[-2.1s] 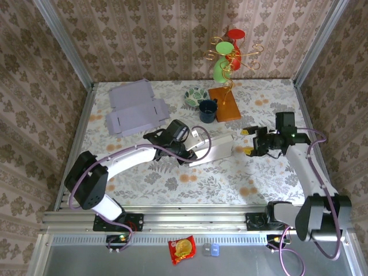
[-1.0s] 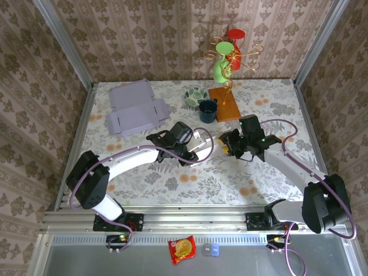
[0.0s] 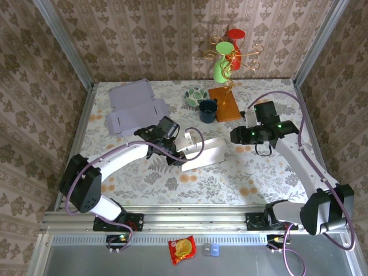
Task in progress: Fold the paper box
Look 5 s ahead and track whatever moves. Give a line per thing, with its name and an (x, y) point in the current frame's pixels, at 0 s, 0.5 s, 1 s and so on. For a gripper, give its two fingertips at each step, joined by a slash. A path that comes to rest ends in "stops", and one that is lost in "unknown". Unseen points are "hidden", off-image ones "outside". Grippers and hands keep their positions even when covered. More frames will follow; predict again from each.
robot's left gripper: (184, 155)/(186, 160) (183, 157)/(185, 162) (183, 157)/(185, 162) (183, 157)/(184, 162) (183, 157)/(184, 161) (183, 155)/(185, 160) (183, 155)/(185, 160) (183, 156)/(185, 160) (177, 149)/(184, 158) (169, 140)/(178, 148) (166, 145)/(172, 148)
robot's right gripper: (231, 137)/(238, 137) (225, 139)/(231, 137) (225, 139)/(229, 138) (224, 140)/(227, 139) (224, 139)/(225, 139) (225, 140)/(225, 140) (225, 140)/(225, 140) (225, 144)/(226, 144) (224, 147)/(224, 147) stops

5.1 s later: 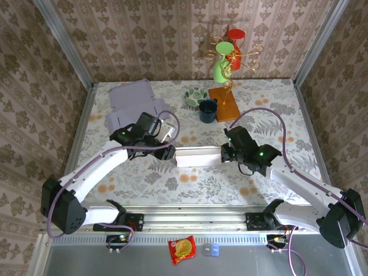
robot's left gripper: (167, 149)/(173, 152) (171, 150)/(175, 152) (173, 150)/(175, 151) (175, 151)/(175, 152) stops

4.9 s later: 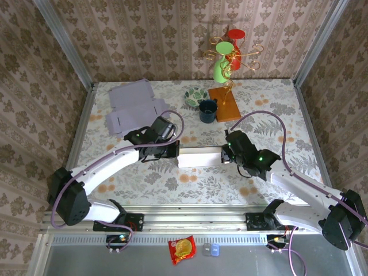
robot's left gripper: (177, 152)/(177, 153) (177, 153)/(178, 153) (177, 152)/(177, 152) (177, 152)/(177, 152) (177, 152)/(177, 152) (176, 153)/(178, 153) (169, 155)/(177, 154) (171, 155)/(177, 152) (172, 150)/(177, 146) (176, 152)/(179, 150) (178, 152)/(180, 151)
robot's right gripper: (224, 148)/(225, 148) (225, 150)/(227, 150) (229, 140)/(237, 150) (226, 140)/(227, 154) (224, 145)/(225, 154) (224, 148)/(225, 154) (224, 149)/(225, 154) (224, 150)/(225, 154) (224, 150)/(225, 154) (224, 150)/(225, 155) (224, 149)/(227, 157)

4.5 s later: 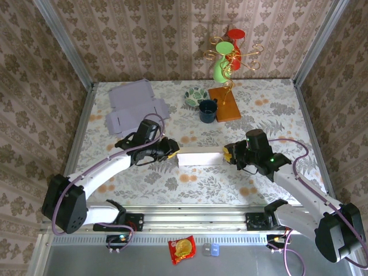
white paper box: (201, 156) (201, 155) (202, 155) (204, 154) (209, 154) (210, 153) (211, 152) (221, 147) (243, 141) (247, 139) (247, 139)
robot's left gripper: (176, 152)/(179, 150) (178, 152)/(180, 151) (178, 151)/(180, 150) (181, 151)/(182, 150) (189, 156)/(191, 156) (187, 174)/(191, 174) (184, 161)/(189, 158) (202, 153)/(203, 152) (223, 144)/(225, 143) (221, 141)/(224, 139) (159, 113)/(163, 111)
robot's right gripper: (224, 150)/(225, 155) (224, 149)/(227, 157) (223, 152)/(226, 158) (226, 151)/(229, 159) (232, 155)/(236, 162) (236, 167)/(240, 173) (233, 163)/(239, 169) (235, 159)/(241, 166) (247, 153)/(253, 160) (248, 153)/(256, 160) (246, 142)/(254, 149)

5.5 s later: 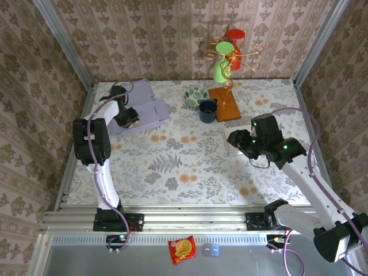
flat lavender paper box blank: (136, 109) (141, 117) (154, 127) (167, 136) (177, 144) (177, 144) (177, 144) (177, 143) (177, 139) stops
robot's left gripper: (133, 124)/(137, 122) (141, 136)/(143, 135) (167, 157)/(168, 156) (176, 162)/(178, 160) (152, 132)/(154, 130) (152, 139)/(154, 137) (151, 139)/(154, 138) (152, 139)/(154, 138) (162, 133)/(170, 134) (170, 158)/(179, 170) (165, 155)/(169, 161)
robot's right gripper: (229, 140)/(237, 146) (226, 141)/(234, 148) (224, 146)/(230, 154) (220, 147)/(224, 155) (211, 151)/(216, 159) (208, 150)/(212, 157) (207, 147)/(210, 153) (209, 149)/(209, 150) (211, 147)/(211, 147) (209, 141)/(209, 141) (212, 142)/(213, 142)

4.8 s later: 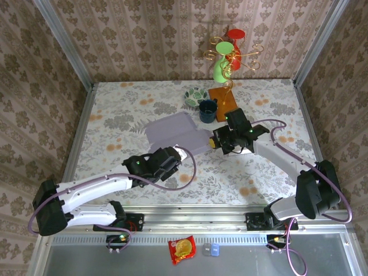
flat lavender paper box blank: (177, 139) (180, 136) (184, 131) (184, 131) (184, 131) (184, 130) (184, 129) (183, 129) (184, 128) (186, 130) (191, 143)
robot's left gripper: (163, 154)/(171, 165) (167, 158)/(167, 158) (172, 151)/(173, 152) (174, 145)/(174, 145) (174, 144)/(174, 145) (174, 144)/(174, 144) (174, 144)/(174, 144) (173, 144)/(174, 144) (170, 138)/(176, 145) (145, 104)/(158, 108) (139, 107)/(146, 105)
robot's right gripper: (211, 142)/(211, 143) (212, 140)/(213, 141) (222, 124)/(225, 135) (199, 128)/(204, 138) (197, 128)/(198, 133) (194, 131)/(195, 134) (193, 131)/(194, 134) (192, 130)/(193, 133) (192, 131)/(192, 131) (197, 121)/(197, 121) (191, 114)/(191, 115)

